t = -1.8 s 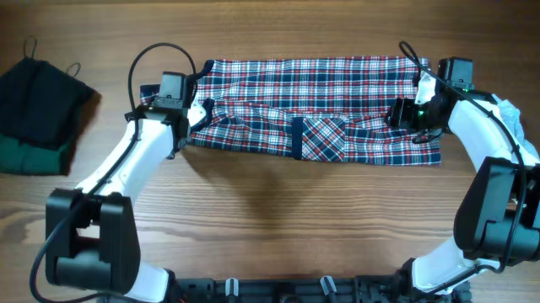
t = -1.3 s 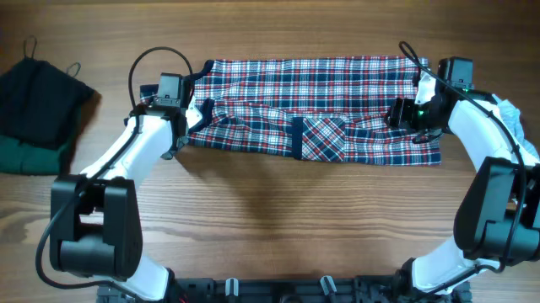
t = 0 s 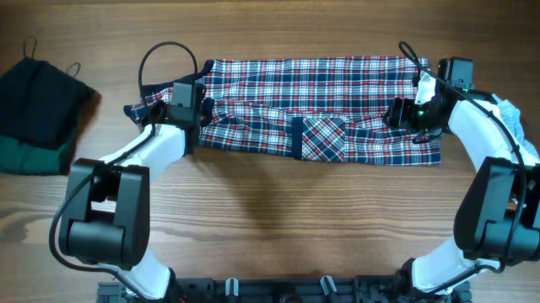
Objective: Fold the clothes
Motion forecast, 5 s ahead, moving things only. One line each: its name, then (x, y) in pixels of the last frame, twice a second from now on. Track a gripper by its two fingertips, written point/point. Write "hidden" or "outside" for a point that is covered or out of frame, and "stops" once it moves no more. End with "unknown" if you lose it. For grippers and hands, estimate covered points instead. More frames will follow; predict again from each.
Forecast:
robot's left gripper: (150, 121)/(150, 121) (142, 93)/(145, 95) (133, 70)/(153, 75) (154, 124)/(154, 124) (158, 128)/(158, 128) (158, 101)/(162, 100) (127, 69)/(167, 60) (111, 75)/(154, 64) (113, 83)/(156, 71) stops
robot's right gripper: (385, 119)/(413, 126) (385, 119)/(413, 125) (386, 119)/(414, 125) (386, 118)/(414, 125) (386, 119)/(414, 125) (386, 119)/(414, 126) (385, 118)/(416, 124) (387, 94)/(423, 100) (387, 94)/(423, 100) (387, 94)/(423, 100) (392, 59)/(429, 62)

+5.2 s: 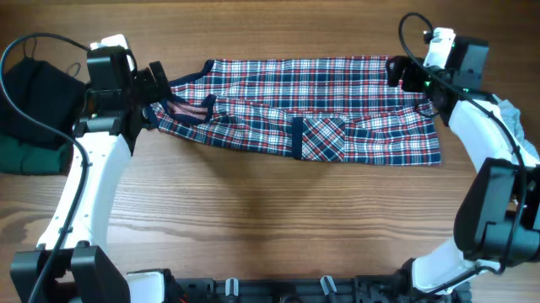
robot's left gripper: (113, 83)/(156, 72) (113, 83)/(156, 72) (113, 83)/(156, 72) (113, 83)/(156, 72) (113, 83)/(156, 72) (113, 83)/(156, 72) (113, 83)/(157, 72) (113, 83)/(156, 72) (190, 71)/(227, 74) (195, 67)/(227, 77) (210, 75)/(211, 76)
robot's right gripper: (387, 64)/(422, 67) outside/(511, 9) (414, 32)/(454, 40) (397, 63)/(433, 66) (390, 70)/(425, 71) (385, 69)/(418, 66) (395, 63)/(419, 62) (406, 65)/(406, 65) stops

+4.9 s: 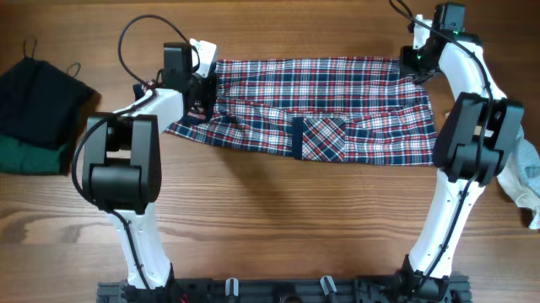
plaid dress with navy trim: (306, 109) (305, 107) (305, 107) (303, 104) (300, 105) (299, 106) (299, 106) (297, 107) (286, 115) (282, 118) (276, 120)
robot's left gripper: (208, 76)/(214, 78) (197, 57)/(200, 58) (200, 67)/(217, 72) (205, 54)/(205, 55) (203, 64)/(204, 64) (204, 77)/(204, 77) (196, 51)/(217, 58) (209, 67)/(209, 67) (204, 80)/(205, 80) (201, 89)/(201, 89) (192, 93)/(192, 93)
robot's right gripper: (404, 67)/(405, 67) (405, 63)/(406, 63) (405, 62)/(406, 62) (405, 59)/(406, 59) (408, 77)/(408, 77) (407, 86)/(407, 86) (390, 88)/(390, 88) (389, 87)/(390, 87) (388, 111)/(389, 111) (376, 141)/(377, 141) (377, 142)/(378, 142)

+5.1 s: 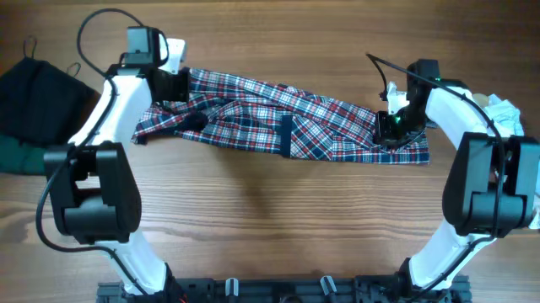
plaid dress with navy trim: (274, 120) (267, 123) (265, 125) (259, 124) (257, 123) (257, 122) (257, 121) (255, 120) (261, 123) stops
robot's left gripper: (183, 87)/(183, 87) (174, 99)/(174, 99) (176, 102)/(176, 102) (170, 99)/(170, 99) (171, 96)/(171, 96) (171, 94)/(171, 94) (173, 93)/(174, 93) (182, 84)/(183, 84) (180, 102)/(180, 102) stops
robot's right gripper: (377, 142)/(378, 142) (376, 134)/(384, 134) (381, 124)/(394, 124) (400, 97)/(414, 97) (248, 113)/(248, 113) (215, 125)/(215, 125) (211, 123)/(211, 123) (210, 109)/(212, 107) (317, 119)/(317, 119) (361, 124)/(361, 124) (387, 110)/(387, 110)

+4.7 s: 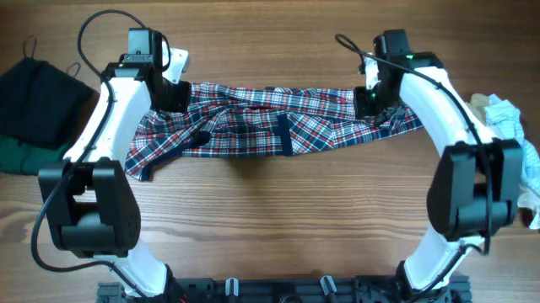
robot's left gripper: (179, 100)/(180, 100) (179, 100)/(180, 100) (178, 109)/(178, 109) (180, 129)/(180, 129) (146, 124)/(166, 128) (158, 149)/(178, 140) (169, 143)/(174, 140) (128, 116)/(133, 114) (121, 104)/(134, 99) (124, 120)/(158, 104) (130, 123)/(164, 108)
robot's right gripper: (364, 114)/(364, 114) (385, 117)/(385, 117) (386, 114)/(386, 114) (390, 107)/(390, 107) (390, 106)/(391, 106) (391, 106)/(391, 106) (391, 106)/(391, 106) (392, 108)/(393, 108) (407, 117)/(408, 117) (263, 48)/(279, 31) (234, 90)/(250, 60)

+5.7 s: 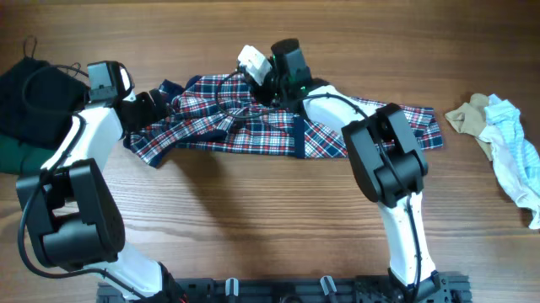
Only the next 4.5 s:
plaid dress with navy trim: (272, 120) (272, 120) (272, 120) (272, 122) (273, 126) (268, 132) (263, 139) (266, 141) stops
robot's left gripper: (131, 123)/(165, 107) (131, 123)/(165, 107) (131, 123)/(165, 107) (131, 123)/(165, 107) (131, 123)/(165, 107) (129, 117)/(163, 102) (160, 75)/(196, 66) (176, 81)/(212, 75) (170, 91)/(204, 85) (175, 111)/(186, 110)
robot's right gripper: (243, 78)/(244, 76) (238, 81)/(247, 68) (242, 83)/(242, 83) (240, 93)/(241, 93) (234, 124)/(237, 120) (221, 135)/(233, 124) (193, 142)/(206, 124) (265, 95)/(292, 81) (342, 123)/(355, 122) (341, 126)/(355, 125)

